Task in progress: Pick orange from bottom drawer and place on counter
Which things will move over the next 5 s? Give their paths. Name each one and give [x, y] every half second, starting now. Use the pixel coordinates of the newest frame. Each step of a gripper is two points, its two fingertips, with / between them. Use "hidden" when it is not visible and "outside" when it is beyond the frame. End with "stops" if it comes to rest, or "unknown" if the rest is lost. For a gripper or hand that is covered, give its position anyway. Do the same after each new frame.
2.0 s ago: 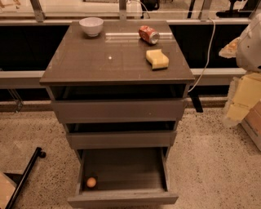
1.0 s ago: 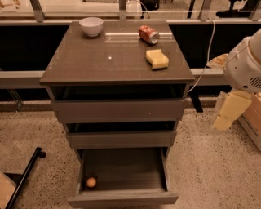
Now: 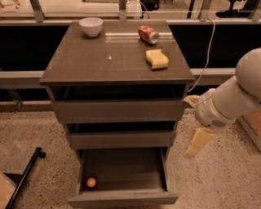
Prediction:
robot gripper: [184, 99]/[187, 157] [172, 111]/[175, 165] [162, 119]/[163, 170] [153, 126]/[152, 175] [142, 133]/[141, 178] [139, 138]/[139, 180] [134, 141]/[134, 181] [130, 142]/[130, 180] [126, 143]/[126, 178] [121, 148]/[120, 182] [118, 152]/[115, 184]

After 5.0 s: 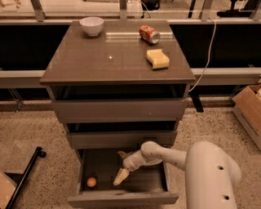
orange: [91, 182] [91, 182] [91, 182] [91, 182] [91, 182] [91, 181] [91, 178] [94, 176] [99, 170] [109, 171] [119, 171]
robot gripper: [118, 152]/[115, 184] [113, 154]/[109, 183] [107, 156]/[103, 185] [100, 159]/[96, 187] [96, 161]/[91, 189] [93, 165]/[88, 188] [90, 172]/[87, 183] [93, 171]/[90, 182] [97, 165]/[95, 176] [106, 165]/[105, 177] [115, 165]/[115, 178]

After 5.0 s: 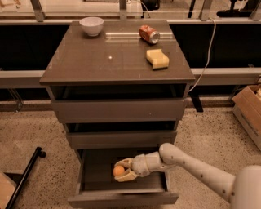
orange: [119, 171] [126, 165] [131, 154] [134, 141] [137, 128] [146, 117] [152, 96] [145, 77] [137, 63] [132, 51] [124, 47]
robot gripper: [115, 165]/[115, 178] [122, 159]/[123, 173] [127, 148]/[128, 163] [130, 134]/[132, 150] [134, 120]/[136, 137] [143, 108]/[145, 127] [149, 87]/[149, 108] [142, 68]/[141, 88] [136, 55]/[133, 73] [130, 44]/[126, 60] [123, 40]/[119, 55]

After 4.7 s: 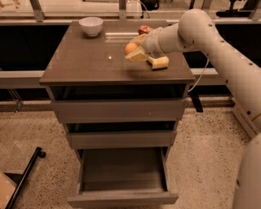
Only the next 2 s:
orange: [131, 49] [121, 46] [115, 48] [112, 52] [108, 56]
robot gripper: [130, 42]/[126, 58] [120, 39]/[116, 54] [115, 37]/[110, 56] [112, 36]/[107, 62] [109, 35]/[103, 67]

